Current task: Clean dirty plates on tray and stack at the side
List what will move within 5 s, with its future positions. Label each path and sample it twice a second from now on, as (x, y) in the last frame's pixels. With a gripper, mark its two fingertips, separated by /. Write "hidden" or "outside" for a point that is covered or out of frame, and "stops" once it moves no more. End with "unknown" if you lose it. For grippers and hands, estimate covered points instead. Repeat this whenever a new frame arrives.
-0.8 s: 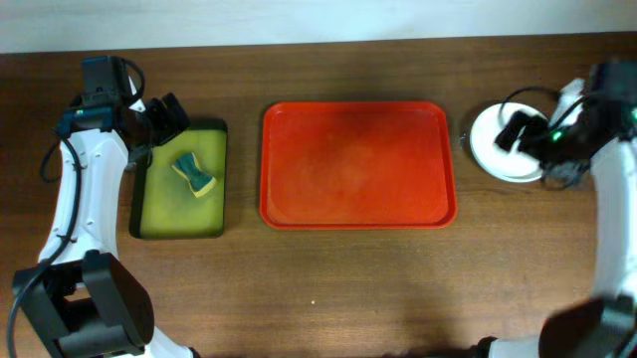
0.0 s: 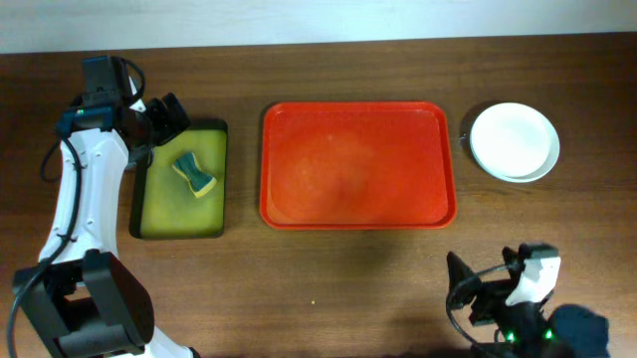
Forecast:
robot's left gripper: (146, 147)/(186, 119) (146, 147)/(186, 120) (146, 147)/(186, 120) (146, 147)/(186, 120) (131, 172)/(183, 145) (100, 232)/(165, 216) (146, 224)/(203, 219) (156, 228)/(211, 225) stops
robot's right gripper: (449, 253)/(500, 250) (436, 216)/(486, 205) (436, 220)/(486, 212) stops

